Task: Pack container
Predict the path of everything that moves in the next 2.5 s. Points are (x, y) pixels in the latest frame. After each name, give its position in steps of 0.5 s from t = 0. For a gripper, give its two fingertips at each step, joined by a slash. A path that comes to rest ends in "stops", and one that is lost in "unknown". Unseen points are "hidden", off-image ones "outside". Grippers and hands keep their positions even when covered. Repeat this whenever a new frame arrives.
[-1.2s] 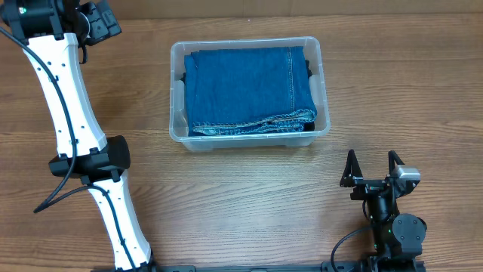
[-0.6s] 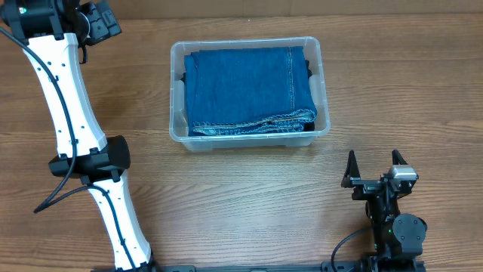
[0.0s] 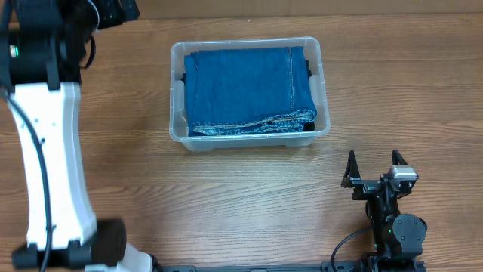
robot's left gripper: outside (130, 109)/(172, 108) (130, 155)/(170, 156) (126, 160)/(166, 159) stops

